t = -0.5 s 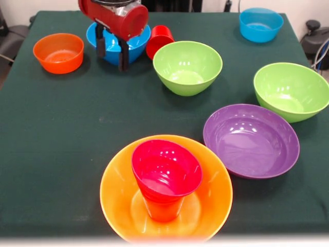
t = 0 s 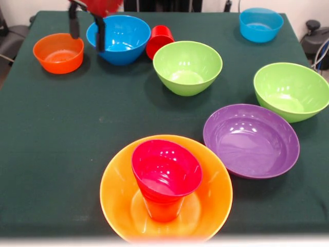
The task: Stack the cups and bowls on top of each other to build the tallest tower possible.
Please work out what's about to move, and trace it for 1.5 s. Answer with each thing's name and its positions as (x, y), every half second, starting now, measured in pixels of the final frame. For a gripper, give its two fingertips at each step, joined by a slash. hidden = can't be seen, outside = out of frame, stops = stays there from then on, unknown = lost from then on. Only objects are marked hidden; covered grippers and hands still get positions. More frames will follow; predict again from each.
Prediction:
robot gripper: (75, 38)/(101, 51) (63, 37)/(93, 50) (81, 46)/(111, 58) (87, 49)/(117, 61)

